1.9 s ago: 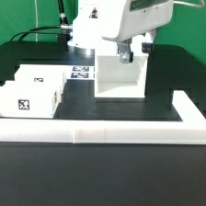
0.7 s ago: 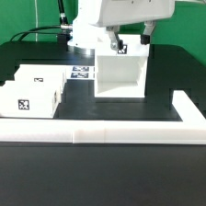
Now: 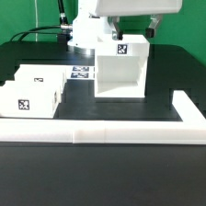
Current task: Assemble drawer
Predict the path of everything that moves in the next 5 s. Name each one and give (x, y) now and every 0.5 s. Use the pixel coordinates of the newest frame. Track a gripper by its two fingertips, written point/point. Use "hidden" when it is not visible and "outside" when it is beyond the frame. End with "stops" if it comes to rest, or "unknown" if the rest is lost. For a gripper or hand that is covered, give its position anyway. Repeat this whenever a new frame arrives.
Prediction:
large white drawer housing: (122, 66) (122, 66) (121, 66) (121, 66) (121, 66) (120, 69) (119, 73) (122, 83) (125, 84) (132, 82) (140, 80)
gripper: (121, 40)/(147, 38) (125, 34)/(154, 33) (125, 39)/(155, 39) (127, 46)/(155, 46) (138, 47)/(144, 47) (140, 47)/(142, 47) (142, 53)/(143, 53) (148, 63)/(150, 63) (150, 64)/(153, 64) (160, 64)/(162, 64) (163, 63)/(165, 63)

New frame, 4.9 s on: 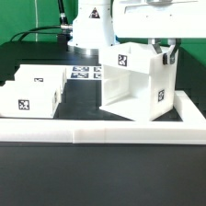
large white drawer housing: (139, 81) (144, 79) (151, 81) (158, 82) (163, 85) (167, 88) (166, 90) (165, 90) stops
gripper: (164, 63)/(165, 63) (163, 64)/(164, 64) (163, 64)/(164, 64) (164, 68)/(165, 69) (172, 75)/(173, 75) (176, 78)/(177, 79) (174, 76)/(181, 81) (172, 73)/(185, 80) (160, 54)/(180, 57) (137, 45)/(172, 43) (124, 48)/(163, 42)

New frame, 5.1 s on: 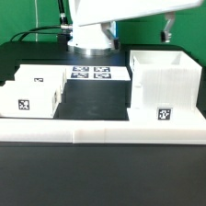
white drawer tray with knob: (30, 98) (30, 98) (30, 98) (30, 98) (30, 98) (30, 98) (30, 98) (30, 98) (33, 98) (43, 93) (49, 93)
gripper: (115, 48)/(154, 42) (74, 58)/(111, 55) (66, 62)/(102, 59) (48, 83)/(82, 82) (44, 98)/(76, 98) (43, 98)/(75, 97) (41, 100)/(73, 100) (52, 100)/(62, 100) (56, 100)/(58, 100) (67, 92)/(69, 92) (67, 90)/(69, 90)

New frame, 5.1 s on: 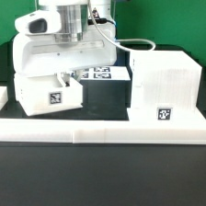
white drawer tray with knob: (50, 94) (68, 99) (75, 100) (81, 102) (87, 102) (90, 103) (80, 103) (89, 105) (93, 107) (103, 108) (109, 108)
gripper: (68, 91)/(70, 91) (78, 95)/(80, 94) (76, 96)/(77, 95) (77, 95)/(77, 94) (86, 96)/(87, 95) (87, 98)/(88, 97) (77, 98)/(77, 97) (84, 100)/(84, 99) (85, 103)/(85, 102) (96, 104)/(96, 103) (95, 104)/(95, 103)

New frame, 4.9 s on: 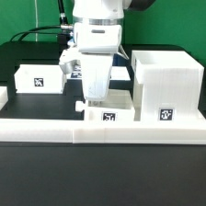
white drawer tray with knob: (108, 109) (109, 107) (108, 108) (99, 107) (98, 106) (103, 107) (109, 108) (111, 107) (111, 107) (115, 107) (116, 108)
gripper: (95, 104)/(95, 103) (95, 102)/(95, 101) (95, 102)/(95, 101) (83, 102)/(83, 101) (89, 102)/(89, 101) (89, 104)/(89, 103) (96, 105)/(96, 104) (96, 105)/(96, 104) (99, 103)/(99, 102) (103, 104)/(103, 103) (104, 104)/(104, 103)

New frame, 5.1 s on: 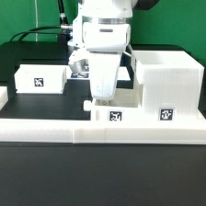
white drawer tray with knob: (116, 108) (112, 108) (114, 109) (121, 109) (127, 109) (126, 109) (126, 109) (126, 109) (126, 109) (126, 109) (127, 108)
gripper: (104, 104)/(104, 103) (101, 104)/(101, 103) (102, 105)/(102, 104) (109, 105)/(109, 104) (110, 104)/(109, 103) (113, 103)/(112, 96) (100, 86)/(99, 74) (80, 84)/(79, 71) (68, 99)/(66, 85) (89, 104)/(88, 88) (89, 104)/(90, 88)

